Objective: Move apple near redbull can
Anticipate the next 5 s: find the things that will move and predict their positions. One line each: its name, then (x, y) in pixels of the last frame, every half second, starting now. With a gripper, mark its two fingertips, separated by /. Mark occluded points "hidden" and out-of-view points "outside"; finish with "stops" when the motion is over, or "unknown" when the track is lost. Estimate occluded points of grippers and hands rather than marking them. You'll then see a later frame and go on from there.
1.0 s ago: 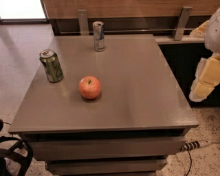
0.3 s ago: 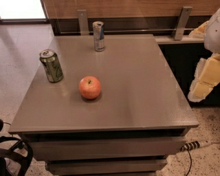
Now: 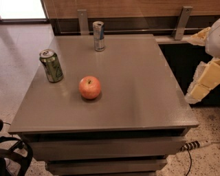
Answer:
robot gripper: (188, 100)/(188, 40) (164, 95)/(169, 41) (135, 88)/(146, 37) (126, 85)/(138, 33) (121, 85)/(134, 34) (105, 93)/(118, 46) (96, 101)/(109, 56) (90, 105)/(104, 62) (85, 107)/(99, 65) (82, 99)/(92, 71) (81, 94)/(88, 74)

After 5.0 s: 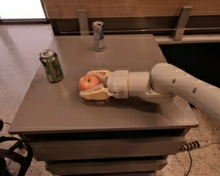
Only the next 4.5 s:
red apple: (89, 86) (88, 86) (92, 81) (106, 67) (117, 55) (122, 47) (122, 44) (118, 46) (115, 47) (114, 48)
robot gripper: (81, 94)/(88, 74) (80, 95)/(87, 74) (84, 89)/(90, 70) (97, 74)/(105, 57) (109, 60)/(118, 46) (114, 51)/(124, 39) (113, 46)/(123, 35) (110, 49)/(119, 38) (108, 51)/(117, 40) (107, 51)/(116, 40)

